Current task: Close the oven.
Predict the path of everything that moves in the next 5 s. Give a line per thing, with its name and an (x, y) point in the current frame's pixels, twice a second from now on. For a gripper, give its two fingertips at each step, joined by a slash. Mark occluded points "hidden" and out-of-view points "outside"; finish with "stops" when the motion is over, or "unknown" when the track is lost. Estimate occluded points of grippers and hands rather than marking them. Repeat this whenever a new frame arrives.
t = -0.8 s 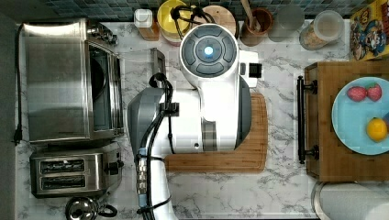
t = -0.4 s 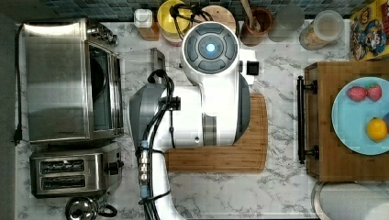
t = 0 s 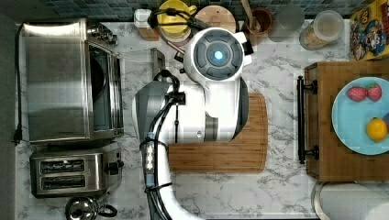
glass toaster oven door: (143, 92) (143, 92) (143, 92) (143, 92) (143, 92) (143, 92) (143, 92) (143, 92) (143, 92) (140, 91) (136, 90)
gripper: (201, 67)/(196, 64) (184, 78)/(178, 77) (200, 83)/(195, 82) (207, 79)/(202, 78) (187, 86)/(183, 85) (173, 90)/(170, 89) (170, 95)/(166, 95) (168, 93)/(164, 93) (167, 94)/(163, 94) (161, 93)/(157, 92) (152, 91)/(147, 90)

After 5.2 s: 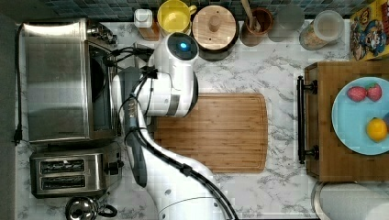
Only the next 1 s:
glass toaster oven door: (134, 90) (128, 89) (107, 88)
gripper: (148, 90)/(143, 90) (140, 86)/(135, 86) (109, 88)/(104, 88)

